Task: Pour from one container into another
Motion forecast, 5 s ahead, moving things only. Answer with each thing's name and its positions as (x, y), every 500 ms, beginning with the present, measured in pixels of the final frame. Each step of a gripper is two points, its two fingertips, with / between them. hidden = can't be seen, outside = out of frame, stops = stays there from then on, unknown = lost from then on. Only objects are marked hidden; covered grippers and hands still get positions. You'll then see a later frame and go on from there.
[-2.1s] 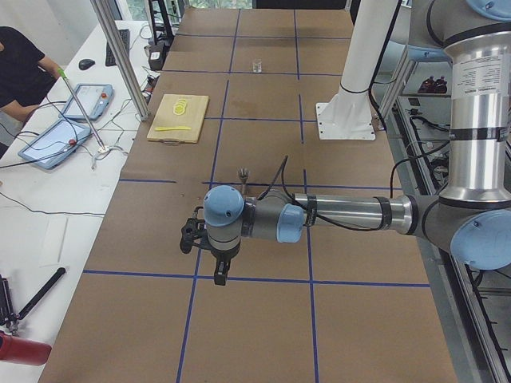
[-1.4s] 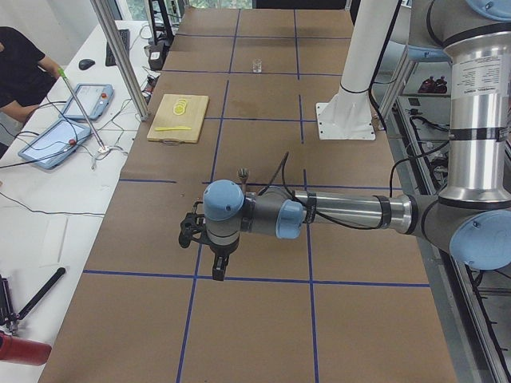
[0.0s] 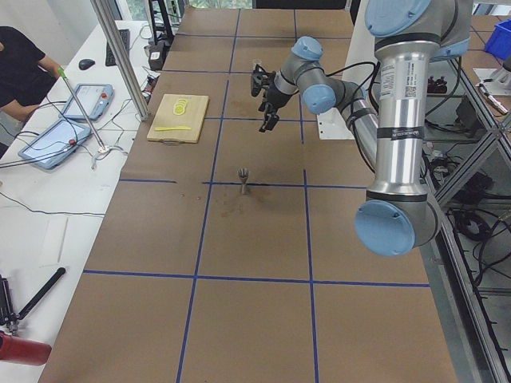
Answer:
robot's left gripper: (260, 132)/(260, 113) (280, 133)/(277, 115) (284, 146)/(280, 129) (279, 158)/(275, 142) (275, 174)/(270, 158) (267, 186)/(261, 170) (251, 187)/(244, 172) (244, 191)/(237, 176) (243, 189)/(236, 175) (241, 190)/(236, 179) (237, 186)/(235, 182)
robot's right gripper: outside outside (244, 3)/outside (244, 7)/(245, 2) (246, 10)/(248, 5) (250, 16)/(252, 11) (253, 20)/(254, 14) (255, 24)/(257, 18) (257, 28)/(259, 22) (259, 32)/(261, 25) (260, 36)/(262, 29)

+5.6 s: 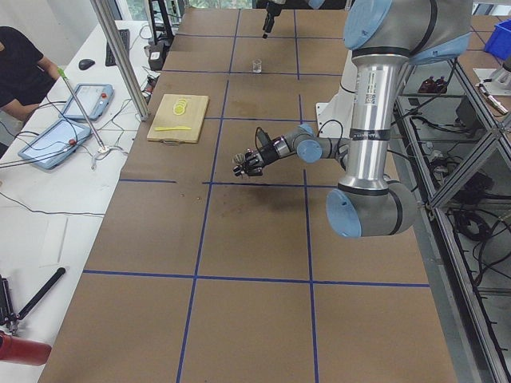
metal jigger: (240, 166) (238, 150) (236, 137) (236, 128) (236, 126) (236, 128) (236, 130) (236, 131) (236, 132) (239, 119) (247, 107)
small clear glass cup: (257, 66) (257, 66) (257, 66) (257, 66) (257, 66) (257, 66) (257, 66) (257, 65) (256, 64) (252, 58) (250, 56)
robot's left gripper: (234, 173)/(233, 169) (232, 161)/(230, 158) (230, 143)/(229, 140) (230, 133)/(230, 130) (230, 134)/(230, 131) (230, 136)/(230, 134) (230, 137)/(230, 134) (230, 138)/(230, 135) (230, 139)/(230, 136) (232, 128)/(232, 125) (243, 111)/(245, 109)
robot's right gripper: (264, 37)/(263, 30) (263, 46)/(263, 38) (266, 56)/(266, 48) (263, 62)/(263, 53) (258, 70)/(258, 61) (257, 72)/(257, 63) (256, 71)/(257, 63) (256, 71)/(256, 65) (253, 68)/(254, 64) (250, 62)/(250, 57) (249, 56)/(247, 51)

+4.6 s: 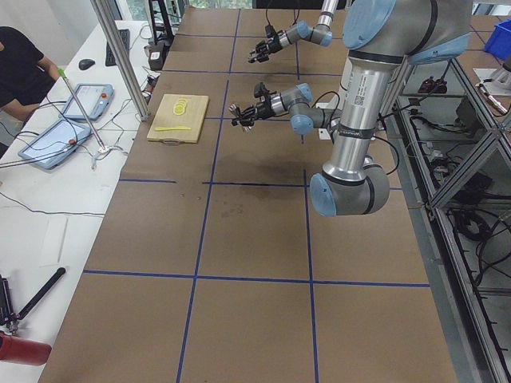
metal jigger: (240, 117) (249, 105) (257, 93) (256, 92) (255, 90) (255, 89) (254, 87) stops
robot's left gripper: (233, 125)/(233, 122) (245, 108)/(248, 106) (253, 96)/(256, 94) (252, 93)/(255, 91) (251, 93)/(254, 91) (251, 91)/(254, 89) (251, 90)/(254, 88) stops
robot's right gripper: (250, 61)/(249, 56) (249, 56)/(247, 51) (248, 59)/(244, 54) (244, 61)/(240, 54) (242, 60)/(238, 52) (242, 62)/(237, 54) (242, 65)/(237, 56) (244, 68)/(238, 59) (241, 66)/(236, 57) stops

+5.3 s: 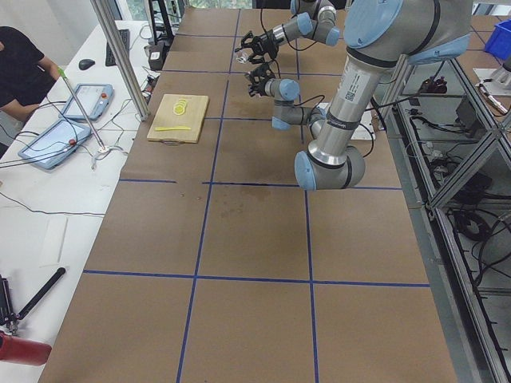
metal jigger: (253, 85) (253, 84) (253, 84) (253, 84) (253, 83) (248, 84) (240, 85) (231, 103) (222, 123) (219, 144) (223, 160)
small clear glass cup: (241, 57) (242, 55) (243, 53) (243, 49) (242, 38) (242, 33) stops
robot's left gripper: (250, 87)/(253, 85) (250, 87)/(253, 84) (251, 86)/(253, 84) (251, 86)/(253, 84) (251, 85)/(254, 82) (246, 84)/(249, 81) (233, 90)/(236, 88) (221, 102)/(223, 99) (216, 127)/(217, 124) (215, 153)/(216, 149) (217, 172)/(217, 169)
robot's right gripper: (239, 61)/(234, 52) (239, 59)/(234, 50) (241, 59)/(236, 49) (241, 55)/(236, 45) (240, 45)/(236, 34) (240, 37)/(237, 27) (241, 38)/(238, 29) (240, 39)/(238, 31) (240, 37)/(240, 30) (240, 36)/(240, 31) (242, 39)/(243, 35)

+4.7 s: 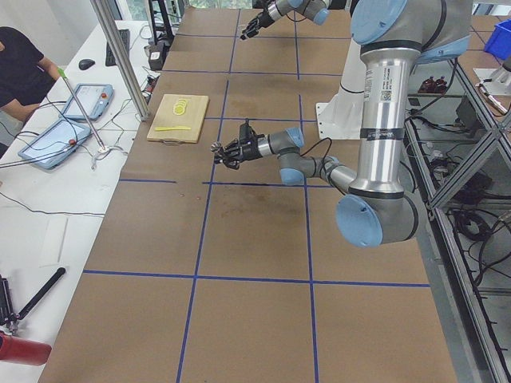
metal jigger: (220, 154) (225, 165) (230, 176) (234, 181) stops
small clear glass cup: (244, 33) (244, 34) (244, 35) (244, 35) (245, 35) (246, 36) (249, 38) (252, 41) (254, 44) (255, 46) (256, 48)
robot's left gripper: (215, 162)/(216, 158) (221, 178)/(220, 175) (226, 187)/(226, 183) (228, 188)/(227, 185) (228, 187)/(227, 183) (228, 187)/(227, 183) (228, 187)/(227, 183) (228, 187)/(227, 182) (229, 189)/(227, 181) (232, 192)/(229, 177) (236, 194)/(234, 178)
robot's right gripper: (240, 38)/(241, 33) (242, 40)/(243, 36) (242, 40)/(243, 36) (242, 40)/(243, 36) (242, 40)/(243, 36) (243, 41)/(243, 37) (247, 43)/(248, 39) (249, 46)/(250, 42) (251, 48)/(251, 44) (252, 50)/(253, 46) (253, 52)/(254, 47)

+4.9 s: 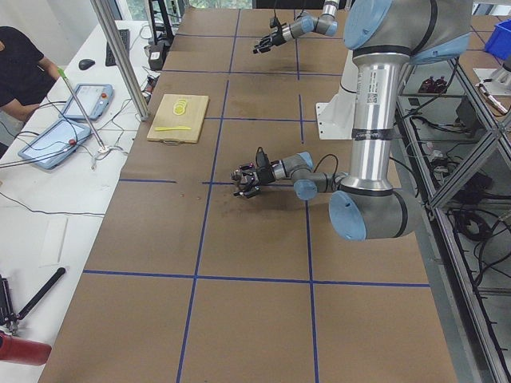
small clear glass cup: (256, 48) (257, 49) (257, 50) (258, 52) (260, 57) (262, 60) (262, 62) stops
robot's left gripper: (235, 194)/(232, 178) (241, 194)/(239, 177) (251, 190)/(249, 174) (259, 187)/(258, 171) (269, 173)/(270, 156) (271, 169)/(273, 152) (271, 169)/(273, 152) (271, 168)/(273, 151) (272, 162)/(275, 145) (271, 155)/(275, 138) (256, 146)/(264, 130)
robot's right gripper: (253, 52)/(254, 47) (253, 53)/(254, 48) (253, 53)/(254, 49) (254, 55)/(255, 51) (257, 59)/(258, 54) (260, 65)/(261, 61) (260, 68)/(261, 63) (261, 68)/(262, 61) (262, 68)/(263, 59) (269, 62)/(269, 54) (277, 64)/(276, 55)

